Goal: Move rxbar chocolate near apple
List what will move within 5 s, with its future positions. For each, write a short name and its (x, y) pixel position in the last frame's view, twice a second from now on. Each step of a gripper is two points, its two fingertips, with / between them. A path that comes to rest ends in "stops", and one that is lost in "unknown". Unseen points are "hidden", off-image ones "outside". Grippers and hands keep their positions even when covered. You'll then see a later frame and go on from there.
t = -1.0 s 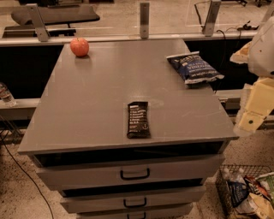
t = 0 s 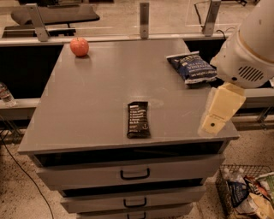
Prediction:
black rxbar chocolate bar: (138, 120) (138, 120) (138, 120) (138, 120) (138, 120) (138, 120) (139, 119) (140, 119) (142, 117) (145, 108) (148, 99)
robot gripper with yellow fingers: (206, 134)/(203, 126) (196, 132)/(194, 123) (168, 129)/(169, 116) (141, 127)/(146, 111) (126, 127)/(134, 108) (122, 127)/(131, 107) (126, 122)/(134, 108) (130, 119)/(136, 108) (132, 116)/(136, 109) (135, 106)/(138, 99) (137, 95)/(141, 90)

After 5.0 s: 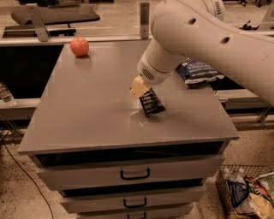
black rxbar chocolate bar: (148, 99) (136, 90) (119, 72) (103, 57) (90, 49) (93, 47) (98, 49) (101, 51) (102, 53) (101, 57) (100, 58)
robot gripper with yellow fingers: (137, 95)/(141, 90) (125, 87)/(129, 81) (109, 69)/(112, 64) (93, 54)/(96, 49) (81, 45)/(84, 41) (83, 43)/(87, 40) (88, 45)/(92, 41) (92, 48)/(95, 43) (93, 50)/(96, 45) (86, 58)/(93, 46) (80, 61)/(89, 44)

